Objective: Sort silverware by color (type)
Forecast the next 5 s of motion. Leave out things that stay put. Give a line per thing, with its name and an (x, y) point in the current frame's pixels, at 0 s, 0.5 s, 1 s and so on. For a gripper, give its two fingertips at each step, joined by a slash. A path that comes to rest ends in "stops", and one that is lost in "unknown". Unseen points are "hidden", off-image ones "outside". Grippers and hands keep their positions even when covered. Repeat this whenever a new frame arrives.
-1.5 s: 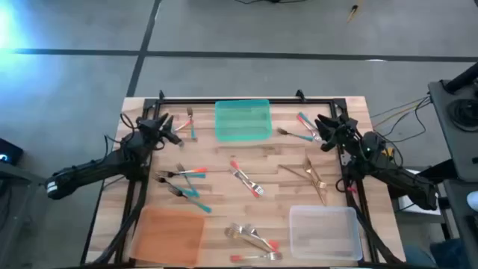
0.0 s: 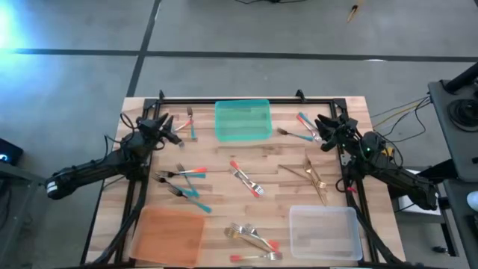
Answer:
robot's right gripper: (311, 121)/(313, 117) (311, 121)/(313, 117) (311, 121)/(313, 117) (311, 121)/(313, 117) (311, 121)/(313, 117) (311, 121)/(313, 117) (311, 121)/(313, 117) (312, 120)/(314, 116) (314, 118)/(316, 114) (316, 120)/(322, 118) (317, 126)/(323, 124)

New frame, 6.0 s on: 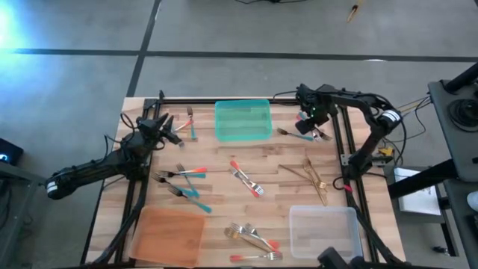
teal-handled fork: (315, 126) (315, 126) (312, 123) (304, 115) hidden hidden (239, 126) stops
robot's right gripper: (312, 129)/(317, 126) (313, 128)/(317, 125) (313, 128)/(314, 128) (309, 116)/(309, 116) (273, 103)/(273, 102) (249, 114)/(250, 114) (268, 119)/(270, 115) (304, 126)/(307, 122) (309, 130)/(313, 127) (307, 131)/(311, 128) (304, 130)/(308, 127)

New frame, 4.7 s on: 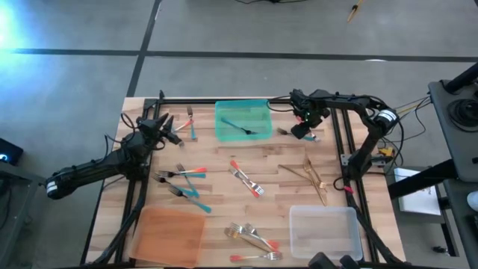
red-handled silver fork: (308, 129) (308, 129) (306, 129) (305, 128) (308, 138) (312, 183) (318, 216) hidden (316, 230) stops
robot's right gripper: (306, 131)/(310, 127) (304, 130)/(307, 127) (304, 134)/(307, 131) (304, 129)/(304, 129) (301, 137)/(301, 137) (311, 192)/(311, 191) (316, 217)/(316, 217) (321, 223)/(321, 222) (314, 219)/(316, 214) (296, 161)/(298, 158) (299, 142)/(301, 139)

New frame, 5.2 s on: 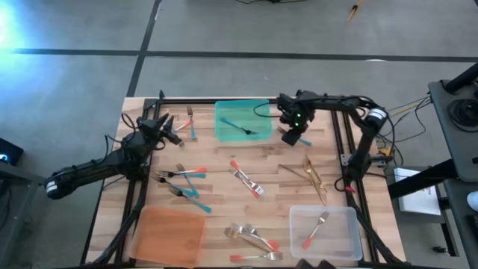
teal-handled fork: (294, 136) (294, 136) (295, 135) (282, 114) (252, 110) (248, 117) (246, 120) stops
robot's right gripper: (293, 138)/(296, 135) (290, 136)/(292, 133) (292, 133)/(292, 133) (278, 112)/(278, 112) (249, 108)/(249, 108) (246, 115)/(246, 115) (245, 114)/(245, 113) (276, 135)/(277, 134) (290, 154)/(291, 153) (301, 168)/(302, 167) (305, 169)/(307, 165)

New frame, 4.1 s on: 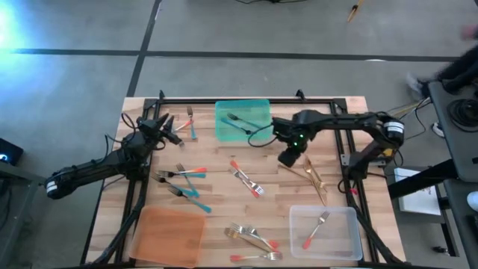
gold fork: (303, 176) (303, 176) (303, 176) (303, 176) (303, 176) (303, 176) (297, 174) (291, 171) (285, 168) (284, 158) (284, 148)
gold fork: (315, 184) (315, 184) (315, 184) (315, 184) (315, 184) (315, 184) (310, 180) (305, 176) (300, 173) stops
robot's right gripper: (293, 158)/(294, 157) (301, 166)/(302, 165) (305, 170)/(308, 166) (300, 176)/(302, 170) (302, 177)/(304, 172) (299, 179)/(302, 174) (301, 178)/(302, 176) (300, 176)/(300, 176) (284, 170)/(284, 170) (283, 156)/(284, 156) (287, 141)/(287, 141)

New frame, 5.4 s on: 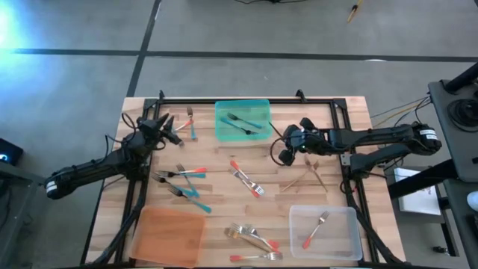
gold fork: (284, 140) (277, 143) (274, 144) (274, 144) (273, 143) (272, 142) (272, 142) (272, 141) (271, 139) stops
robot's left gripper: (169, 114)/(173, 116) (169, 114)/(173, 116) (169, 114)/(173, 116) (168, 113)/(172, 114) (159, 110)/(162, 110) (183, 121)/(183, 123) (227, 130)/(228, 133) (240, 123)/(244, 129) (252, 132)/(255, 139) (269, 130)/(272, 137) (266, 127)/(270, 133)
robot's right gripper: (281, 139)/(281, 138) (270, 142)/(270, 142) (270, 142)/(270, 142) (269, 141)/(269, 141) (268, 141)/(268, 140) (268, 140)/(268, 140) (268, 140)/(268, 140) (268, 140)/(268, 140) (269, 138)/(269, 138) (270, 135)/(270, 134) (270, 133)/(270, 133)

